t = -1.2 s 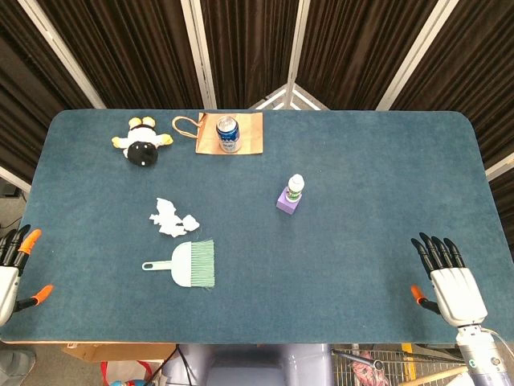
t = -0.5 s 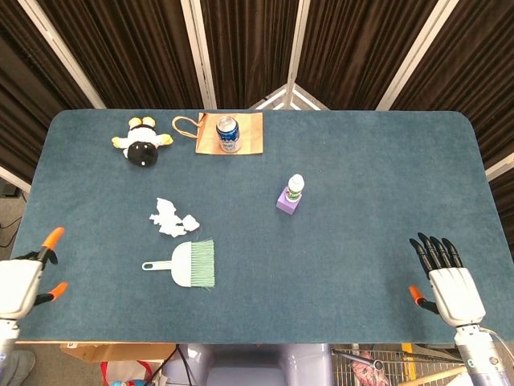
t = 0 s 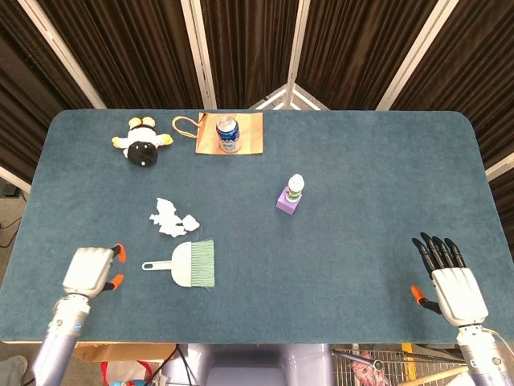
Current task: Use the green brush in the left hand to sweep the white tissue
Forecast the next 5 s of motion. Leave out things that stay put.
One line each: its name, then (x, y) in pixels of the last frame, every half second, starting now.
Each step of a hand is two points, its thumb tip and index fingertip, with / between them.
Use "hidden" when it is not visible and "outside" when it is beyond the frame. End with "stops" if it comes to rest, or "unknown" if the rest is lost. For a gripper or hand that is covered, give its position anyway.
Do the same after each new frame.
green hand brush: (185, 264) (185, 264) (184, 265) (188, 246) (190, 227) (155, 213) (109, 198) (143, 206) (154, 213) (101, 198) (94, 208)
large crumpled white tissue: (167, 219) (167, 219) (167, 219) (167, 219) (167, 219) (152, 217) (125, 216) (114, 216) (114, 216) (111, 214) (108, 212)
small white tissue wad: (190, 223) (190, 223) (190, 223) hidden hidden (173, 218) (171, 217) hidden hidden hidden (127, 212)
left robot hand: (122, 276)/(123, 260) (149, 273)/(151, 258) (158, 270)/(160, 259) (161, 248)/(163, 238) (165, 226)/(167, 215) (130, 213)/(132, 202) (79, 203)/(80, 191) (114, 209)/(115, 198) (129, 215)/(129, 204) (72, 205)/(71, 193) (62, 216)/(61, 203)

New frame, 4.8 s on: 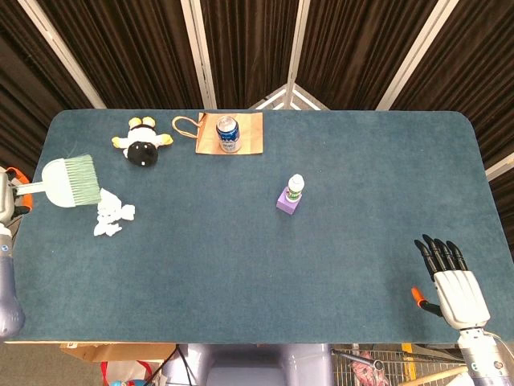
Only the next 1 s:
green hand brush: (62, 183) (143, 244) (149, 265)
left robot hand: (29, 195)/(27, 182) (112, 248)/(113, 236) (111, 277)/(108, 224)

